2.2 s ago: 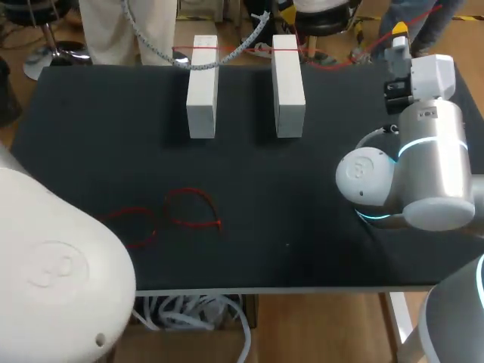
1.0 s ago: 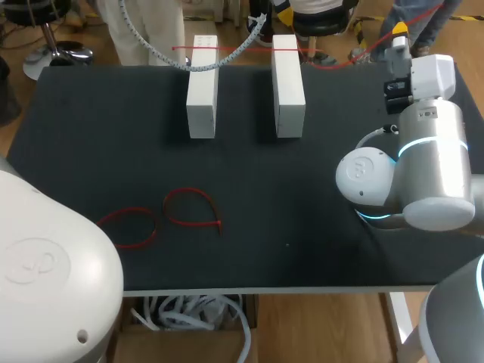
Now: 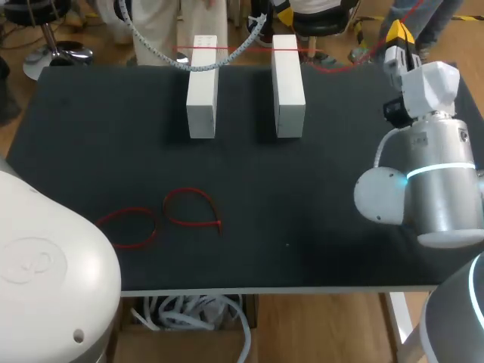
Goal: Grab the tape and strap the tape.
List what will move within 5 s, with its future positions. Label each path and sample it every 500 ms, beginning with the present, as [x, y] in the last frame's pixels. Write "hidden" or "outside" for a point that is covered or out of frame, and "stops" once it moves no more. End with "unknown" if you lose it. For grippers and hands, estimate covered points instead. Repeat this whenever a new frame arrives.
red zip tie: [355, 42] [350, 44] [346, 44] [346, 42] [346, 41] [347, 36] [346, 33] [346, 33] [347, 36] [345, 37] [341, 36]
robot's right gripper: [399, 28] [393, 34] [390, 29] [390, 25] [389, 22] [397, 16] [391, 12] [391, 12] [391, 26] [384, 25] [377, 22]

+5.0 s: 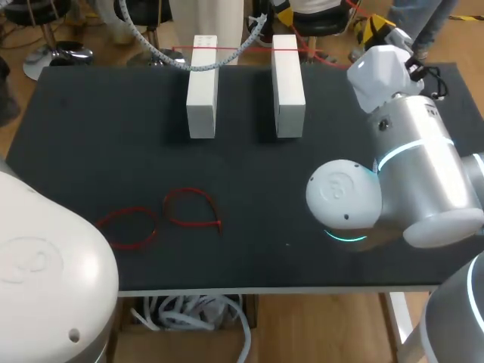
red zip tie: [341, 36] [340, 33] [341, 31] [340, 31] [337, 30] [332, 27] [332, 29] [331, 28] [328, 27] [327, 29] [326, 31]
robot's right gripper: [377, 22] [371, 10] [378, 10] [381, 10] [368, 8] [359, 3] [353, 8] [351, 4] [346, 1] [340, 6] [333, 7]

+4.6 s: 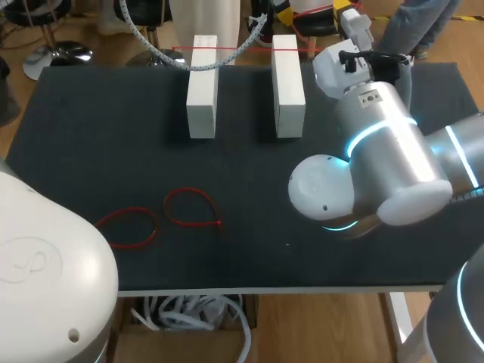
red zip tie: [327, 30] [326, 31] [326, 31] [325, 32] [325, 33] [324, 29] [326, 25] stops
robot's right gripper: [339, 6] [332, 8] [330, 9] [320, 12] [310, 18] [304, 19] [317, 20] [324, 6] outside [322, 2] [317, 7]

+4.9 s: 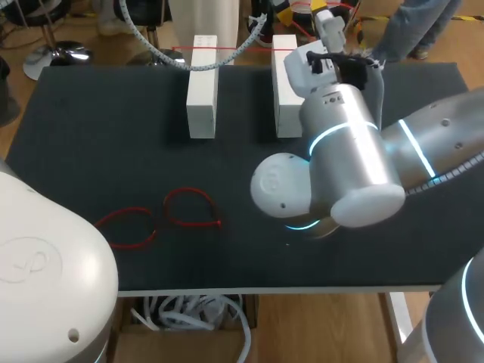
red zip tie: [324, 22] [324, 25] [324, 28] [324, 30] [324, 30] [324, 30] [324, 27] [324, 25] [326, 24] [315, 46] [288, 101]
robot's left gripper: [286, 15] [286, 15] [286, 15] [286, 15] [286, 15] [286, 15] [286, 15] [286, 15] [286, 15] [279, 41] [253, 106]
robot's right gripper: [316, 7] [319, 8] [321, 13] [321, 15] [320, 17] [317, 22] [317, 20] [322, 14] [353, 9] [361, 3] [362, 2]

